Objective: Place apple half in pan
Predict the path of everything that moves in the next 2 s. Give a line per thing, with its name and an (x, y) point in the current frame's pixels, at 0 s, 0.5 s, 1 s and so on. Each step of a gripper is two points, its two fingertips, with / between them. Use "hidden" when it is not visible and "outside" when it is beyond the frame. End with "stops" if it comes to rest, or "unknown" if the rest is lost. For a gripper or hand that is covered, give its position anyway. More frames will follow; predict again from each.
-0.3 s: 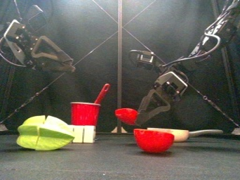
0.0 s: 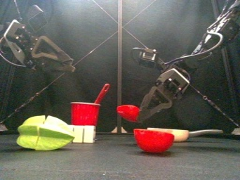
red apple half: (129, 113) (147, 106) (162, 101) hidden hidden
right gripper: (140, 121)/(135, 118) (157, 115)/(152, 111) (171, 111)/(167, 108) (171, 120)/(170, 116) (171, 120)/(170, 116)

